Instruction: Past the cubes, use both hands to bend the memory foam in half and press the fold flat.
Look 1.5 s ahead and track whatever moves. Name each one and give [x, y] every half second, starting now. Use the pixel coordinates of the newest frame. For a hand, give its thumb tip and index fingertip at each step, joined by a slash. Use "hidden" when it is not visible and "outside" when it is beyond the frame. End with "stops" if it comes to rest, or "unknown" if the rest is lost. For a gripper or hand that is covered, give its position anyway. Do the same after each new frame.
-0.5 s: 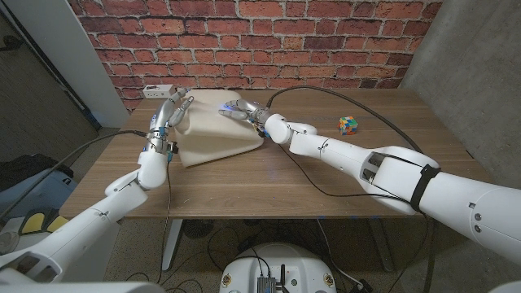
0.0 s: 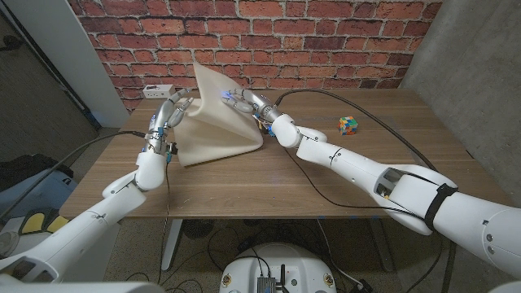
cream memory foam sheet: [217, 122] [220, 120] [225, 116] [234, 115]
left hand: [192, 99]/[188, 90] [190, 98]/[185, 85] [180, 91]/[176, 77] [175, 88]/[172, 73]
right hand: [222, 100]/[228, 92] [236, 87]/[241, 80] [255, 77]/[260, 71] [281, 71]/[287, 66]

